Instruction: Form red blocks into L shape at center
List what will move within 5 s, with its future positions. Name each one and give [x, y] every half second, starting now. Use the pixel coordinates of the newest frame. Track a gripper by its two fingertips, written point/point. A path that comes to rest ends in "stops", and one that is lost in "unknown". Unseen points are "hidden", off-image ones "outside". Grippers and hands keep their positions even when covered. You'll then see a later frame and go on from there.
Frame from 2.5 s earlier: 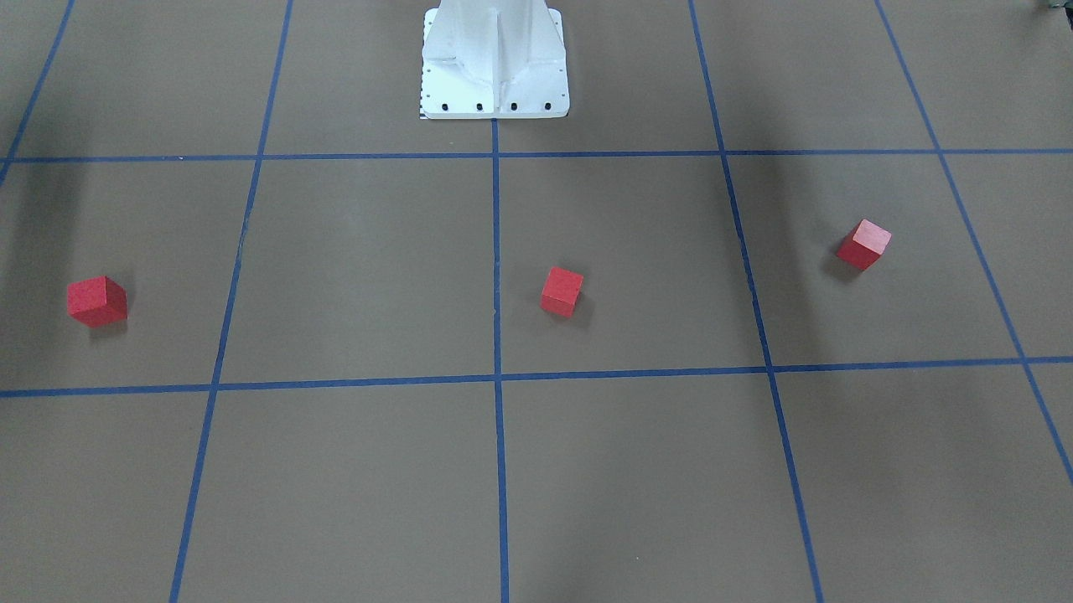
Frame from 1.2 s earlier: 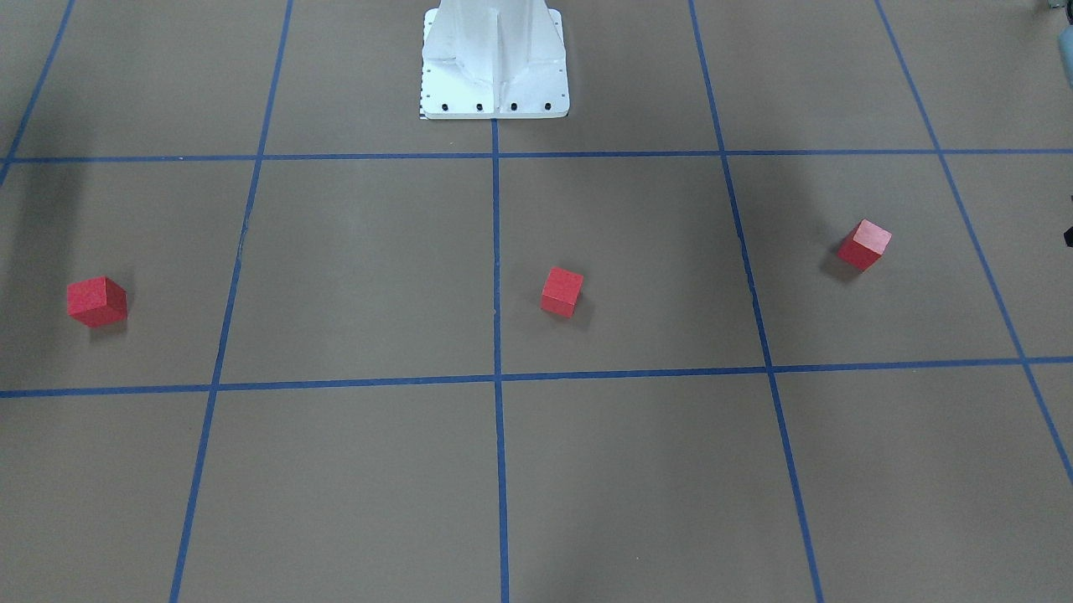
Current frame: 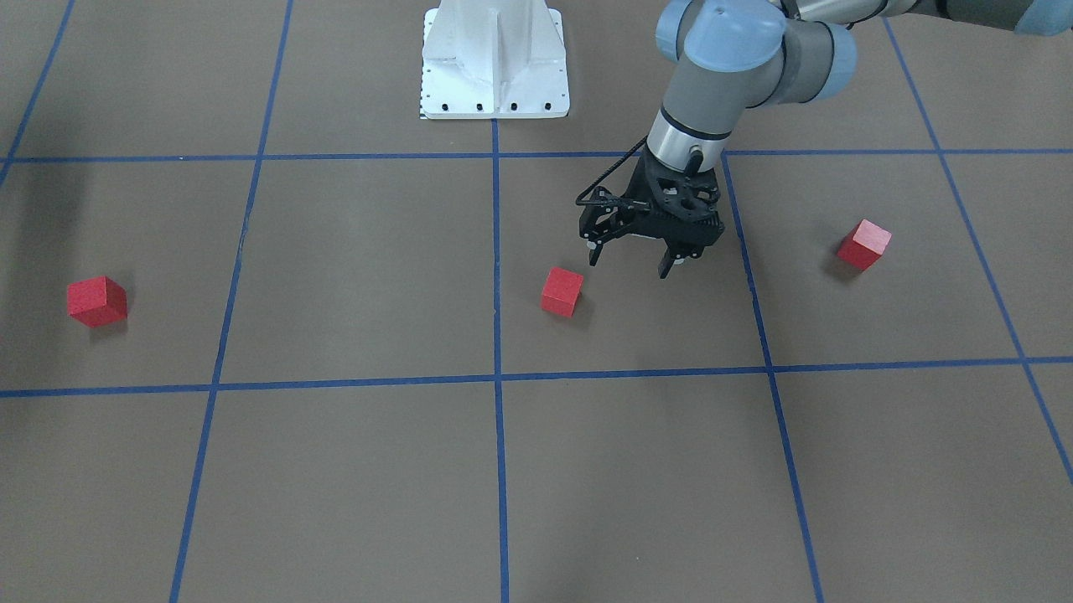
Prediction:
red cube: [562, 291] [562, 291] [562, 291] [561, 291] [561, 291] [559, 292] [547, 293] [535, 295] [524, 306] [514, 320] [504, 331]
robot's left gripper: [659, 276]/[595, 264] [604, 305]/[543, 292] [591, 304]/[534, 292] [588, 301]/[532, 289] [587, 297]/[532, 285] [580, 295]/[537, 286] [568, 292]/[535, 284] [538, 305]/[504, 301] [526, 332]/[490, 331] [528, 337]/[493, 336] [522, 329]/[487, 328]

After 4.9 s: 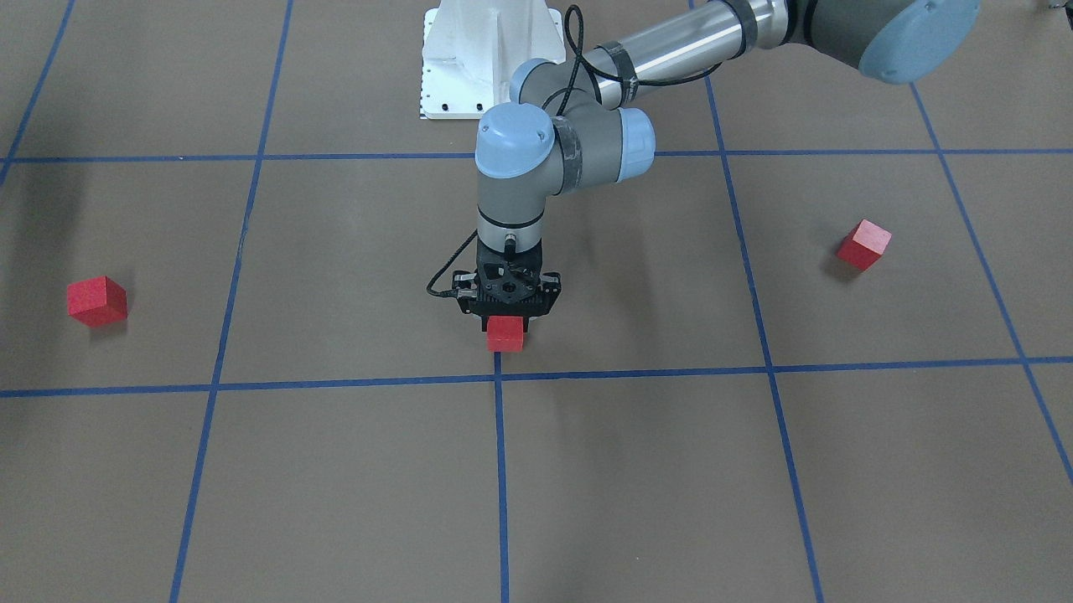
robot's left gripper: [523, 330]/[488, 329] [519, 326]/[485, 325] [517, 324]/[483, 323] [525, 320]/[466, 317] [561, 321]/[497, 318] [709, 306]/[644, 300] [778, 290]/[713, 285] [785, 289]/[721, 285] stops
robot's right gripper: outside outside outside outside outside [8, 274]/outside [94, 293]/[26, 316] [117, 292]/[53, 313] [119, 290]/[57, 311] [122, 287]/[63, 306] [121, 289]/[84, 300]

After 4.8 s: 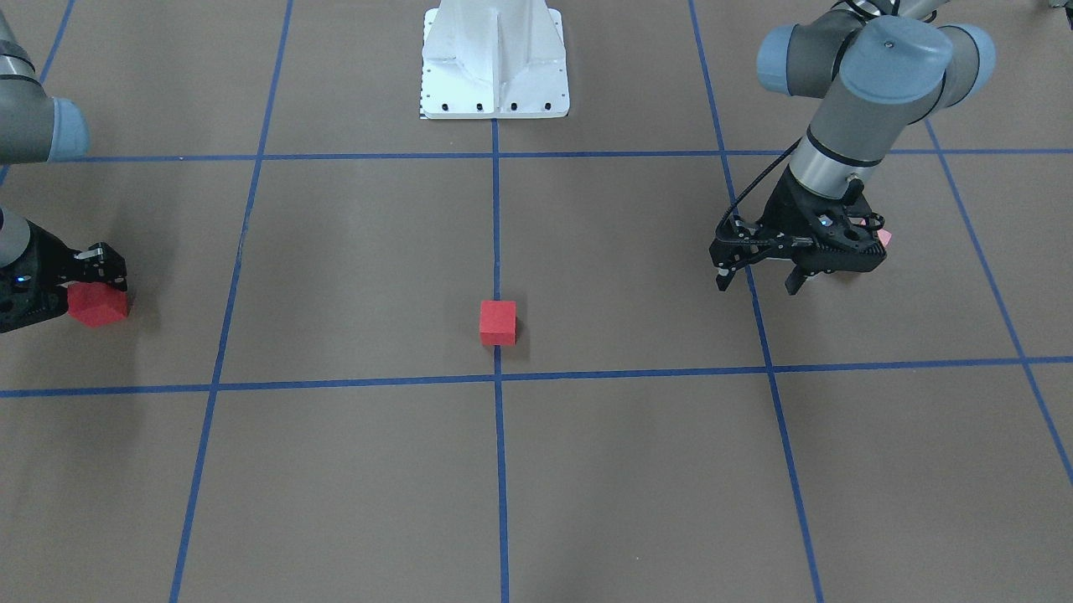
red cube: [97, 301] [111, 303] [149, 303] [359, 278] [472, 249] [514, 256] [510, 279] [504, 286] [498, 292] [492, 296] [490, 296]
robot's left gripper: [786, 292]/[722, 288] [788, 292]/[724, 288] [840, 298]/[778, 297] [926, 294]/[860, 292] [958, 290]/[893, 290] stops
robot's right gripper: [124, 287]/[74, 301] [128, 288]/[91, 298] [225, 295]/[185, 307] [418, 245]/[380, 256] [514, 221]/[478, 228] [540, 248]/[506, 251] [525, 274]/[492, 274] [519, 278]/[485, 279] [512, 281]/[478, 281] [508, 286]/[475, 286] [507, 291]/[474, 291]

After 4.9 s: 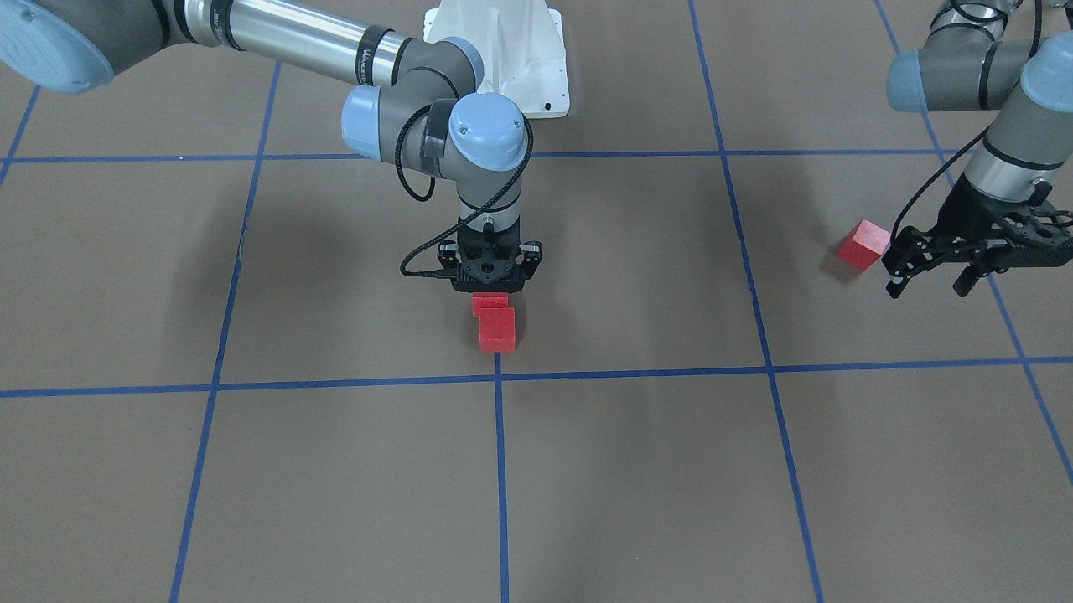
robot's left gripper: [956, 294]/[893, 295] [956, 294]/[893, 295] [956, 293]/[894, 296] [962, 273]/[906, 280] [939, 253]/[886, 256] [926, 245]/[870, 237] [919, 246]/[861, 229] [900, 244]/[845, 225] [899, 246]/[845, 227] [894, 249]/[842, 230] [882, 249]/[844, 234]
robot's right gripper: [507, 290]/[474, 290] [520, 289]/[464, 290] [526, 286]/[468, 288] [497, 282]/[433, 287] [457, 289]/[389, 294] [425, 298]/[356, 305] [413, 305]/[344, 311] stops

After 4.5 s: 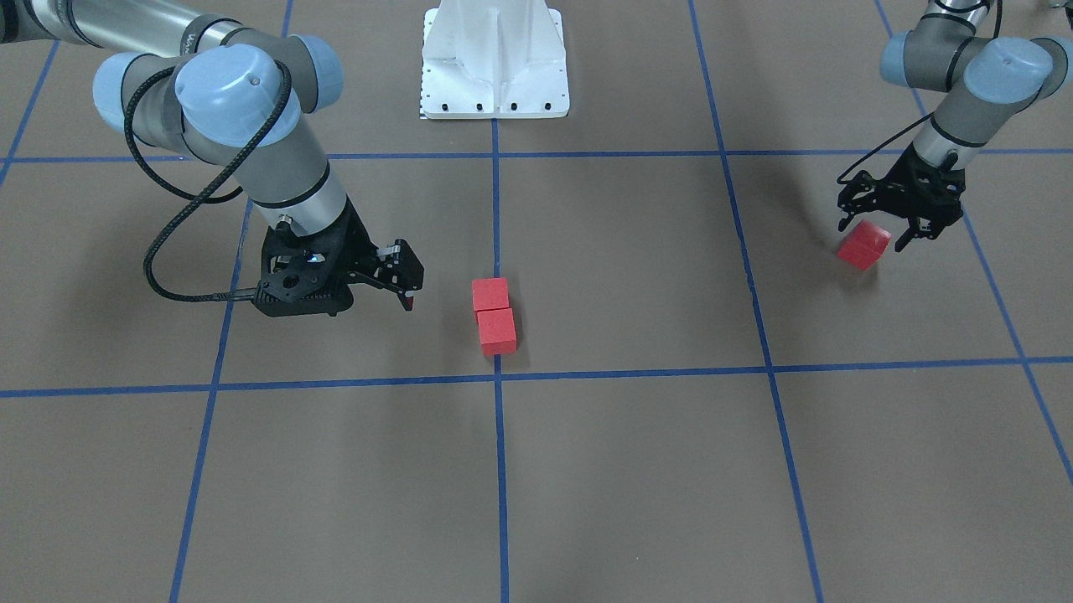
red cube: [863, 245] [851, 246] [839, 247] [821, 261] [797, 287] [770, 299] [743, 308] [716, 318] [690, 326] [660, 333] [620, 330]
robot's left gripper: [894, 249]/[842, 230] [880, 248]/[844, 235] [857, 240]/[828, 226] [831, 272]/[800, 259] [806, 293]/[773, 281] [782, 304]/[747, 303] [741, 296]/[711, 310] [718, 298]/[701, 326] [677, 303]/[669, 335] [647, 323]/[647, 358] [604, 321]/[610, 356]
robot's right gripper: [408, 307]/[339, 313] [409, 306]/[340, 312] [407, 306]/[338, 312] [394, 311]/[324, 318] [376, 320]/[305, 326] [365, 324]/[294, 330] [360, 326]/[289, 331] [351, 328]/[279, 335] [320, 332]/[246, 347] [286, 327]/[216, 349] [272, 325]/[203, 351]

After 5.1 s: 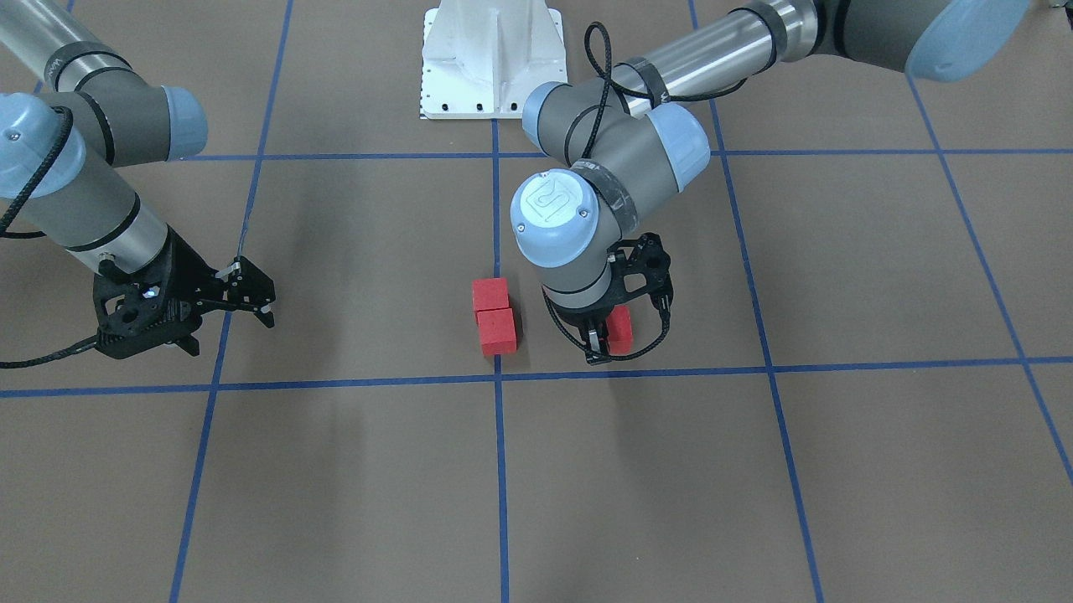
red cube: [614, 330] [585, 312] [572, 324] [561, 328] [552, 327] [546, 326] [540, 324] stops
robot's left gripper: [596, 318]/[602, 352] [565, 299]/[571, 333] [554, 309]/[560, 343] [541, 317]/[549, 350] [532, 314]/[539, 347] [525, 310]/[531, 343] stops

